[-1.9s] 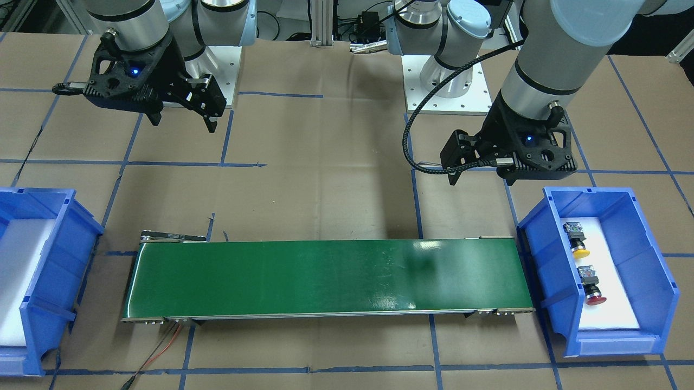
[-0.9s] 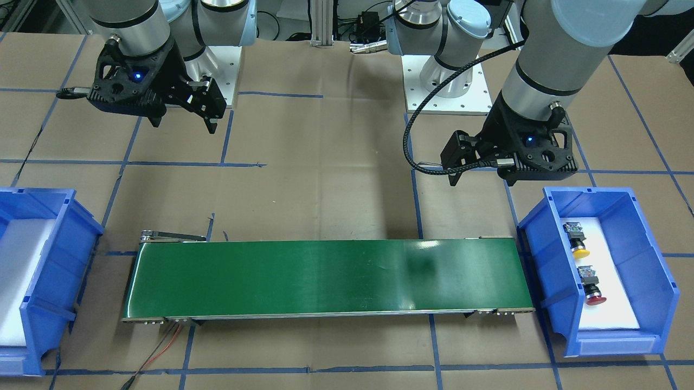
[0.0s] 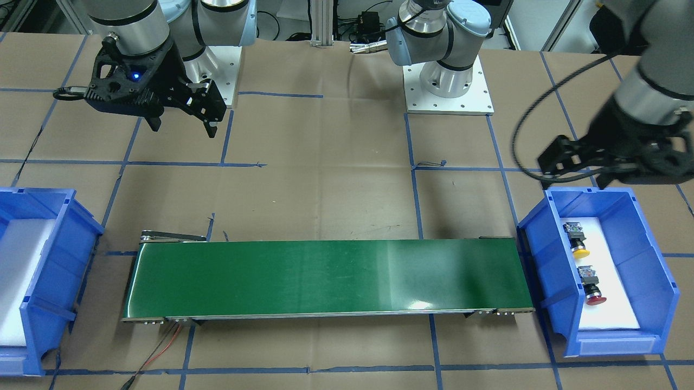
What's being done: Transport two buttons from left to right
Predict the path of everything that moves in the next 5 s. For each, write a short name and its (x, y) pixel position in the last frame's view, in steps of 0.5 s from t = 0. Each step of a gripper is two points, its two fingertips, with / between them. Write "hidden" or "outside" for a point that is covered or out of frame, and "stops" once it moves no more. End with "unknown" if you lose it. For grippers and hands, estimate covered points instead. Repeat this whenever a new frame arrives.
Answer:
yellow push button: (577, 241) (577, 241) (577, 241) (577, 241) (577, 241) (577, 241) (577, 241) (596, 238) (622, 235) (655, 230) (646, 244)
robot's left gripper: (591, 186)/(540, 186) (652, 189)/(605, 189) (656, 215)/(612, 216) (623, 234)/(583, 234) (607, 240)/(570, 242) (601, 240)/(566, 242) (592, 239)/(558, 240) (581, 240)/(563, 241) (601, 240)/(585, 240) (657, 231)/(639, 231) (649, 244)/(628, 245)
robot's right gripper: (212, 134)/(161, 128) (212, 135)/(161, 129) (213, 135)/(161, 129) (213, 135)/(162, 129) (213, 136)/(161, 130) (213, 141)/(163, 135) (214, 149)/(164, 142) (210, 147)/(159, 141) (208, 142)/(155, 135) stops

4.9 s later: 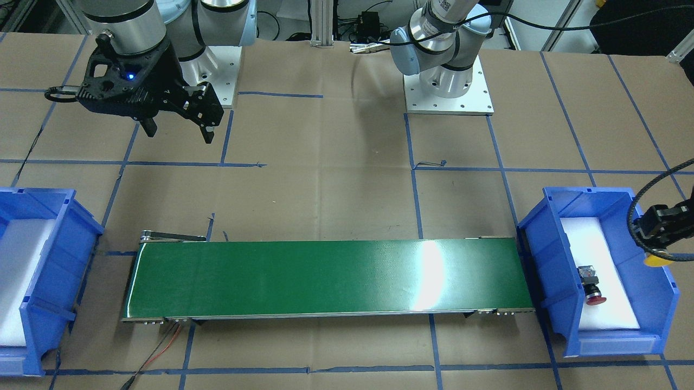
yellow push button: (655, 243) (588, 251) (521, 259) (474, 265) (471, 266) (468, 268) (460, 268) (449, 268) (439, 269) (429, 270) (419, 269)
robot's left gripper: (658, 241)/(637, 241) (558, 254)/(536, 256) (493, 258)/(473, 261) (485, 260)/(467, 262) (483, 263)/(466, 265) (498, 264)/(464, 270) (528, 243)/(483, 249) (546, 223)/(498, 229) (614, 232)/(567, 235) (657, 232)/(613, 232) (644, 248)/(603, 248)

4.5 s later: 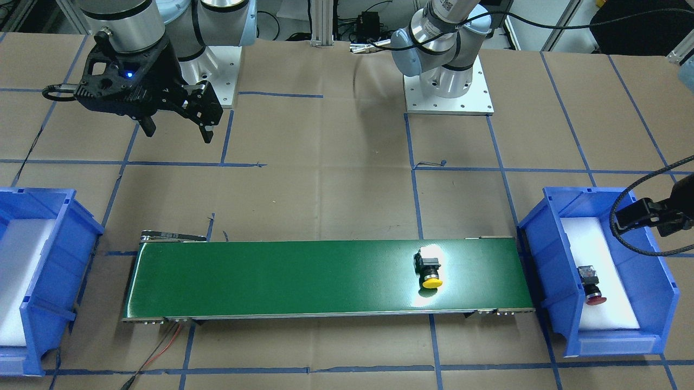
yellow push button: (429, 270) (419, 269) (408, 269) (398, 269) (388, 269) (378, 270) (368, 270) (358, 270) (349, 270) (340, 270) (331, 270)
red push button: (590, 285) (590, 285) (590, 285) (593, 285) (603, 283) (612, 282) (629, 262) (641, 234) (593, 236) (545, 238) (513, 247)
robot's left gripper: (657, 232)/(613, 232) (645, 247)/(604, 247) (621, 264)/(583, 264) (611, 277)/(574, 277) (603, 282)/(574, 282) (604, 284)/(588, 284) (631, 264)/(613, 264) (643, 231)/(623, 231) (594, 233)/(573, 230) (537, 234)/(517, 233) (512, 239)/(493, 237)

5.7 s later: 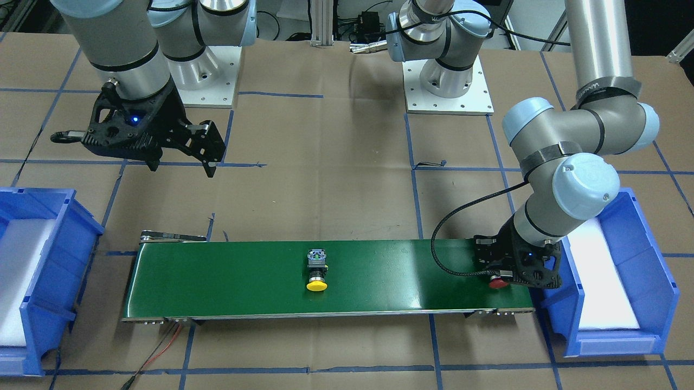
yellow push button: (317, 270) (307, 270) (297, 271) (288, 271) (279, 271) (269, 271) (260, 271) (252, 271) (244, 271) (235, 271) (226, 271)
red push button: (494, 270) (489, 272) (484, 274) (478, 275) (469, 275) (460, 275) (452, 275) (444, 275) (436, 276) (428, 276) (420, 276)
robot's left gripper: (500, 265)/(483, 263) (501, 270)/(483, 268) (514, 272)/(480, 267) (542, 259)/(495, 253) (535, 220)/(484, 217) (505, 190)/(456, 188) (507, 180)/(458, 178) stops
robot's right gripper: (211, 172)/(159, 166) (210, 185)/(158, 179) (208, 193)/(155, 188) (208, 204)/(155, 198) (214, 226)/(162, 220) (217, 245)/(167, 239) (220, 262)/(170, 258) (223, 266)/(174, 263) (224, 268)/(176, 265) stops

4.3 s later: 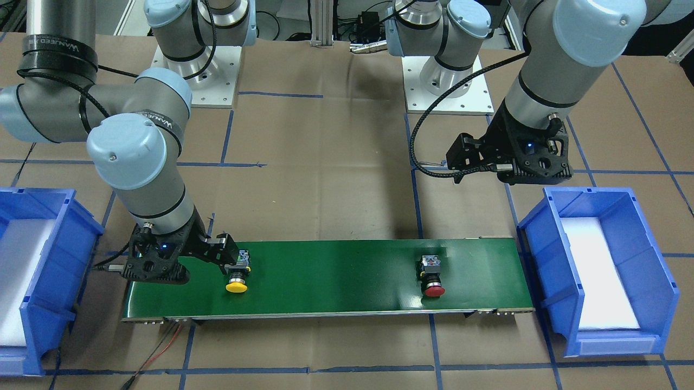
yellow push button: (237, 271) (229, 271) (221, 272) (212, 272) (166, 272) (119, 271) (74, 271) hidden hidden hidden (27, 245)
red push button: (430, 276) (423, 276) (415, 276) (407, 276) (397, 277) (388, 277) (378, 277) (369, 277) (359, 277) (350, 277) (340, 277)
robot's right gripper: (225, 269)/(177, 266) (226, 270)/(179, 266) (228, 275)/(182, 271) (229, 279)/(185, 275) (221, 272)/(196, 270) (197, 276)/(175, 275) (99, 270)/(74, 269) outside outside (26, 247)/(4, 248) (43, 248)/(22, 249)

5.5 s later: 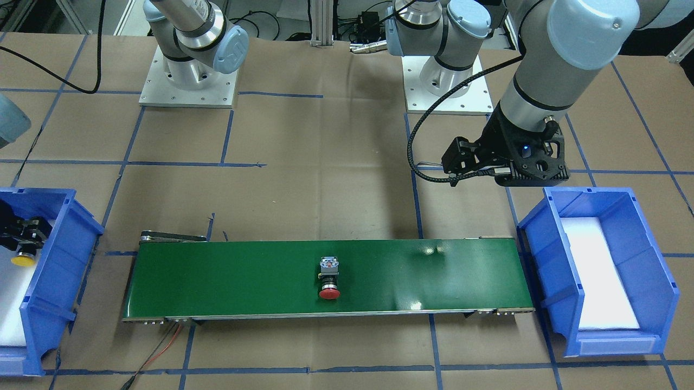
red push button: (329, 278) (319, 278) (309, 278) (298, 279) (288, 279) (277, 279) (267, 280) (256, 280) (245, 280) (233, 280) (223, 281)
robot's right gripper: (45, 246)/(19, 247) (43, 244)/outside (10, 246)/outside (31, 226)/outside (128, 212)/(70, 208) (173, 214)/(117, 211) (187, 219)/(132, 218) (188, 220)/(133, 219) (189, 224)/(135, 222) (194, 234)/(142, 233) (199, 246)/(149, 245)

